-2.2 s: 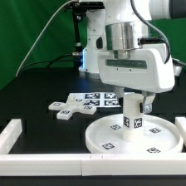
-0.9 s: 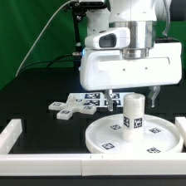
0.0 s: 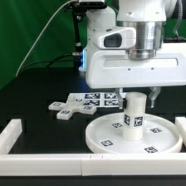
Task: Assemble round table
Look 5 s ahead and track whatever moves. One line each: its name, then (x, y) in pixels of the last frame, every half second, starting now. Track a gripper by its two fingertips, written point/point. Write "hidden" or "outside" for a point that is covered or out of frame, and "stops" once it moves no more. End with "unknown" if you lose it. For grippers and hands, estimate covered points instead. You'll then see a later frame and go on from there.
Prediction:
gripper: (127, 107)/(146, 106) (125, 107)/(145, 109) (124, 106)/(140, 110) (128, 105)/(136, 111) (134, 105)/(131, 111) (137, 105)/(128, 111) (139, 101)/(131, 109) (139, 97)/(134, 104) (125, 87)/(127, 93) (108, 83)/(123, 85) (93, 86)/(118, 85)

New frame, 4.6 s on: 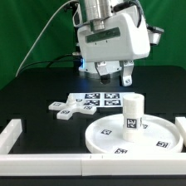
gripper: (107, 83)/(124, 84) (89, 86)/(114, 85) (83, 89)/(113, 88) (57, 92)/(86, 91) (60, 94)/(88, 92) (55, 93)/(83, 91) (56, 94)/(81, 93) (58, 96)/(83, 94) (59, 95)/(84, 94) (58, 95)/(83, 95) (61, 98)/(84, 99)

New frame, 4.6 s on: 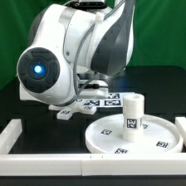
white cross-shaped table base: (72, 107) (72, 107) (72, 107) (72, 107) (72, 107) (71, 107) (71, 107) (70, 107) (71, 107) (71, 108) (67, 107)
gripper: (58, 95)/(83, 95) (61, 98)/(84, 99) (60, 98)/(83, 100) (59, 99)/(82, 101) (59, 98)/(81, 101) (59, 98)/(81, 102) (57, 97)/(80, 101) (54, 97)/(77, 101) (54, 97)/(77, 102) (57, 96)/(80, 102) (61, 97)/(75, 101)

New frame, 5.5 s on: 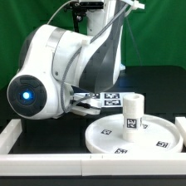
white cross-shaped table base: (67, 107) (64, 103) (64, 96) (57, 92) (51, 92) (34, 92) (30, 104) (31, 113) (41, 119) (50, 127) (51, 130)
gripper: (64, 98)/(72, 100) (61, 93)/(69, 95) (59, 87)/(68, 88) (51, 86)/(60, 86) (46, 89)/(56, 89) (30, 92)/(41, 93) (15, 89)/(26, 92) (26, 112)/(37, 115) (36, 118)/(47, 121) (44, 123)/(55, 126) (34, 121)/(65, 128)

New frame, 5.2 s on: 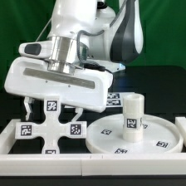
white cross-shaped table base: (51, 130) (58, 124) (55, 122) stops
gripper: (33, 121)/(66, 128) (31, 108)/(62, 113) (30, 109)/(63, 114) (27, 108)/(59, 113) (30, 103)/(61, 106) (30, 99)/(60, 100) (30, 97)/(58, 95) (42, 105)/(67, 103) (36, 109)/(60, 105) (33, 111)/(57, 105) (32, 109)/(61, 105)

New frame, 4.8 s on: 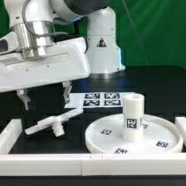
white cross-shaped table base: (55, 122) (55, 122) (55, 122) (55, 122) (55, 122) (55, 122) (57, 122) (58, 122) (58, 122) (60, 121) (60, 121)
gripper: (33, 109)/(61, 104) (31, 109)/(62, 104) (27, 104)/(57, 99) (31, 108)/(60, 104) (30, 110)/(59, 107) (38, 114)/(66, 112) (42, 116)/(70, 114) (45, 121)/(73, 118) (44, 124)/(71, 121) (49, 124)/(76, 122) (48, 128)/(75, 125)

